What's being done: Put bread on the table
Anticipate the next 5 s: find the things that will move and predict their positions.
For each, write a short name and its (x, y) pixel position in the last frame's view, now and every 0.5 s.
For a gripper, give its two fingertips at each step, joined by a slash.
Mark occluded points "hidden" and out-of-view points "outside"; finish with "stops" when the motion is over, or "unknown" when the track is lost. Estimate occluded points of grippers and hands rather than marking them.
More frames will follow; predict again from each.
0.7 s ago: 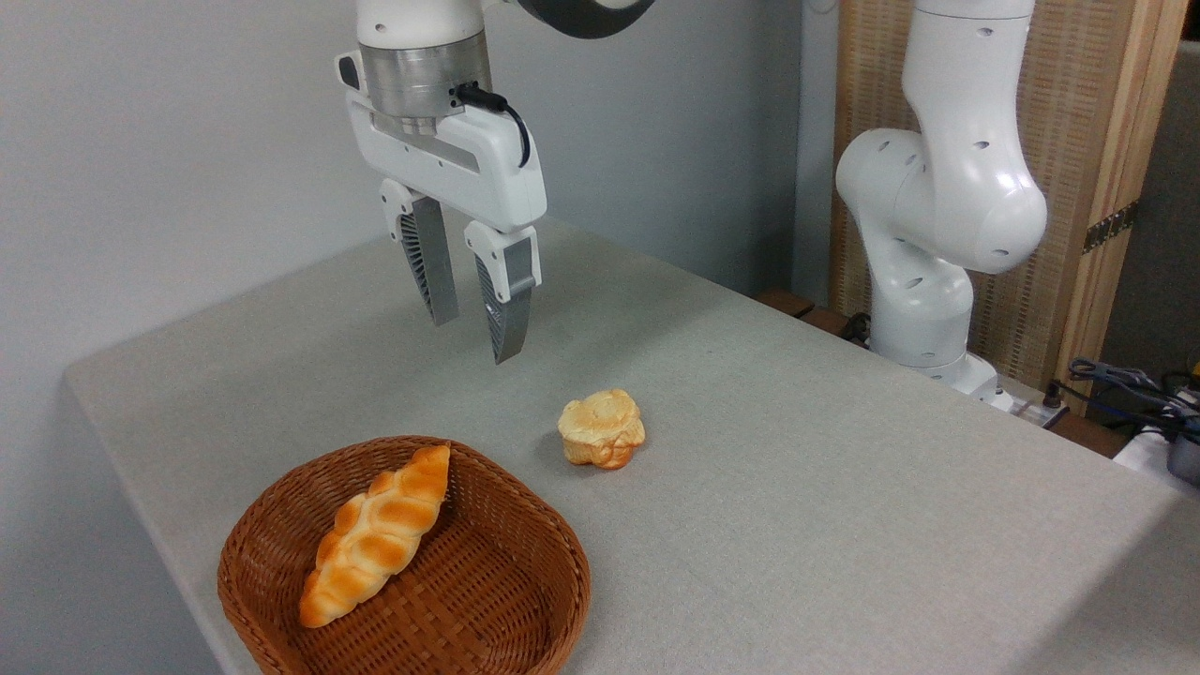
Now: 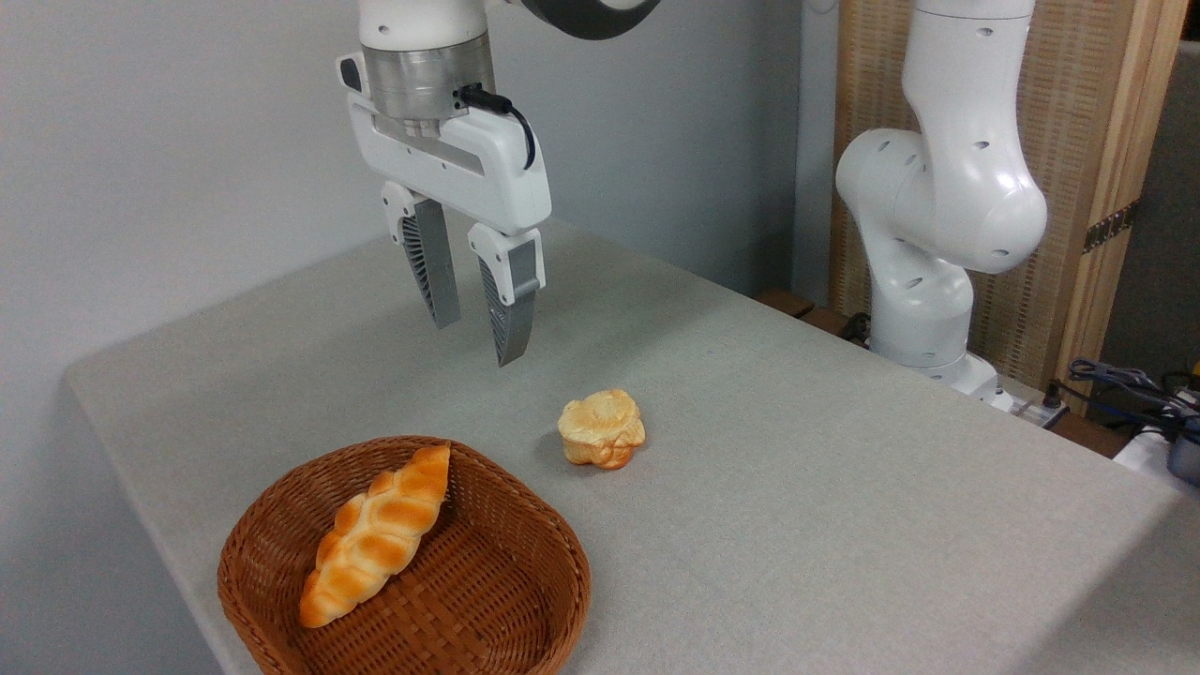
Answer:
long braided bread: (375, 536) (375, 536) (375, 536) (375, 536) (375, 536) (374, 536) (371, 537) (367, 538) (356, 531) (403, 472) (450, 413)
robot gripper: (444, 326)/(506, 366) (422, 357)/(485, 400) (400, 388)/(464, 433) (380, 424)/(446, 471) (365, 468)/(433, 513) (353, 505)/(421, 551) (354, 515)/(415, 561) (357, 515)/(405, 553) (349, 504)/(384, 534) (393, 449)/(428, 476) (438, 394)/(472, 418)

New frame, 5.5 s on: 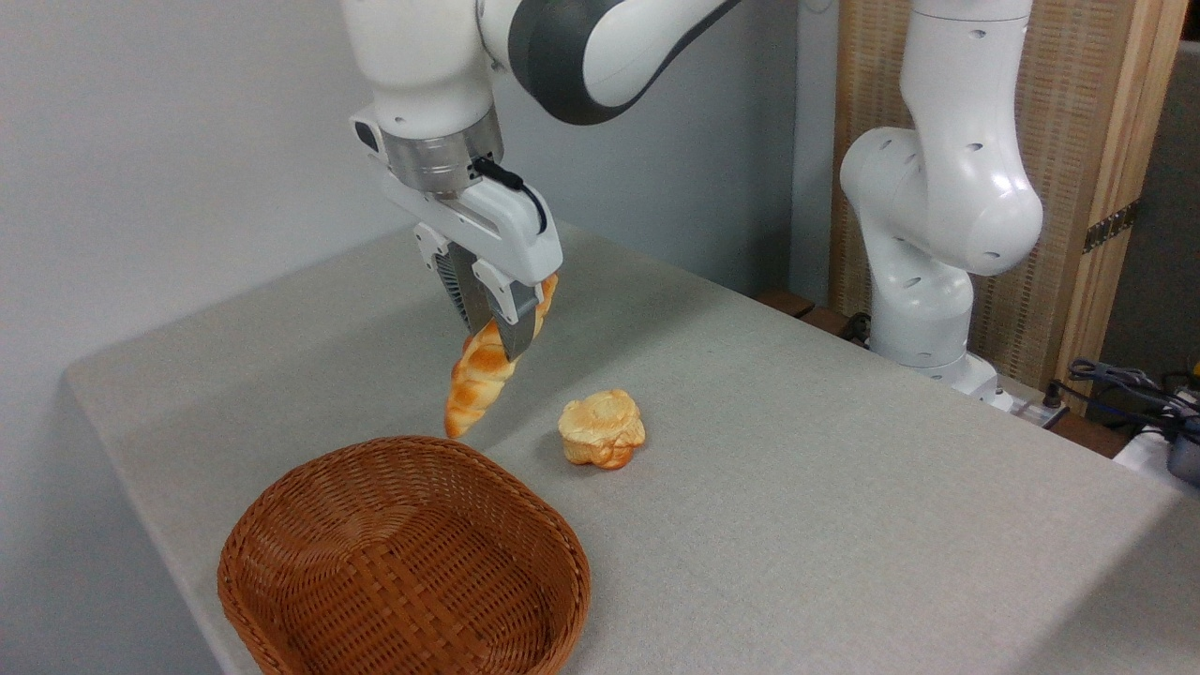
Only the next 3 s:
long braided bread: (497, 354) (514, 374) (530, 395) (544, 411) stops
robot gripper: (482, 339)/(516, 360) (466, 345)/(507, 373) (451, 351)/(498, 387) (438, 356)/(490, 397) (433, 353)/(486, 393) (427, 348)/(483, 388) (420, 341)/(482, 383)

